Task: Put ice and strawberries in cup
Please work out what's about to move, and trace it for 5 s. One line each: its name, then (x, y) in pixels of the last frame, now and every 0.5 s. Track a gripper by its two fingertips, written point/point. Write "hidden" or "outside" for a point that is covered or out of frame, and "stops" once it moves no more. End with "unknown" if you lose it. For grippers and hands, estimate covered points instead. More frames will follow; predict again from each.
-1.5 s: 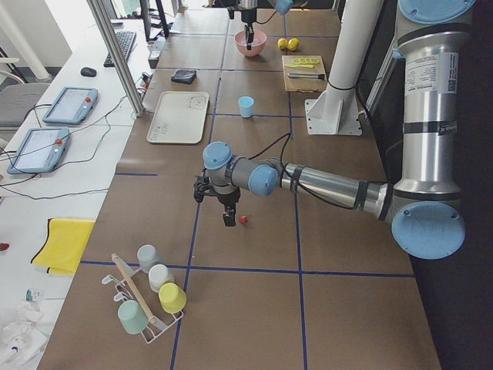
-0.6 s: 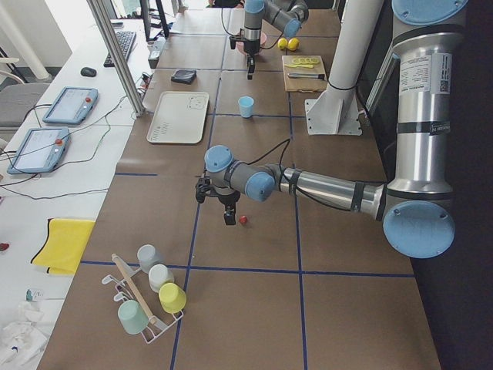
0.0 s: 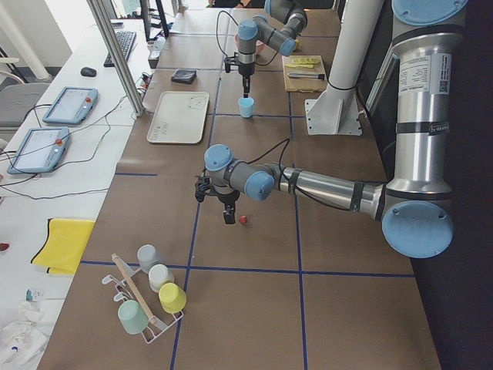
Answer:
robot's left gripper: (233, 222)/(235, 201) (233, 222)/(235, 201) (233, 222)/(235, 201) (233, 222)/(236, 201) (234, 222)/(236, 201) (232, 228)/(233, 208) (235, 229)/(236, 209) (237, 231)/(239, 211) (243, 230)/(244, 211) (247, 229)/(249, 211) (246, 229)/(248, 211)
robot's right gripper: (247, 98)/(246, 95) (246, 100)/(246, 97) (246, 100)/(246, 97) (246, 101)/(246, 95) (244, 97)/(244, 88) (241, 92)/(240, 82) (240, 89)/(240, 79) (239, 80)/(239, 71) (235, 66)/(234, 57) (231, 58)/(229, 49) (230, 57)/(228, 48)

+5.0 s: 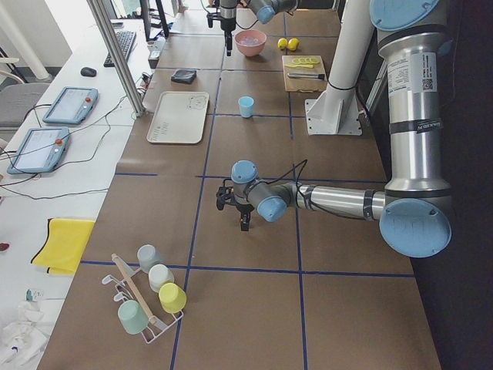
red strawberry: hidden hidden hidden hidden (243, 220) (240, 210) (233, 180) (234, 151) (239, 122) (243, 104) (245, 101)
robot's left gripper: (246, 229)/(248, 211) (246, 228)/(248, 211) (246, 228)/(248, 213) (246, 226)/(247, 218) (245, 224)/(246, 217) (244, 219)/(244, 213) (240, 193)/(240, 187) (234, 146)/(234, 141) (243, 115)/(242, 110) (249, 104)/(248, 99) (248, 98)/(248, 94)
robot's right gripper: (230, 57)/(228, 48) (230, 57)/(228, 48) (230, 56)/(229, 48) (231, 56)/(229, 47) (231, 56)/(229, 47) (231, 56)/(229, 47) (229, 50)/(227, 41) (224, 31)/(221, 22) (223, 14)/(220, 7) (225, 8)/(223, 3) (229, 7)/(226, 1)

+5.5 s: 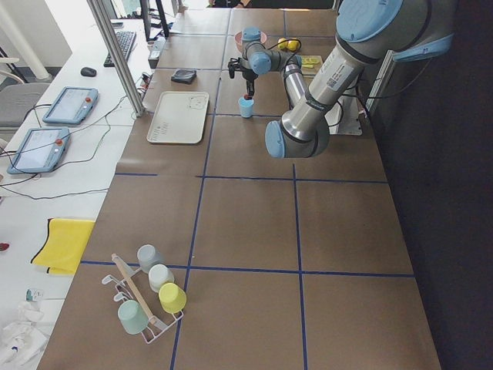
robot's left gripper: (250, 99)/(250, 96) (251, 100)/(250, 96) (251, 101)/(249, 90) (248, 103)/(246, 91) (233, 112)/(234, 100) (217, 134)/(221, 120) (204, 171)/(211, 154) (202, 219)/(208, 196) (204, 248)/(209, 223) (202, 263)/(207, 237) (198, 272)/(203, 244)

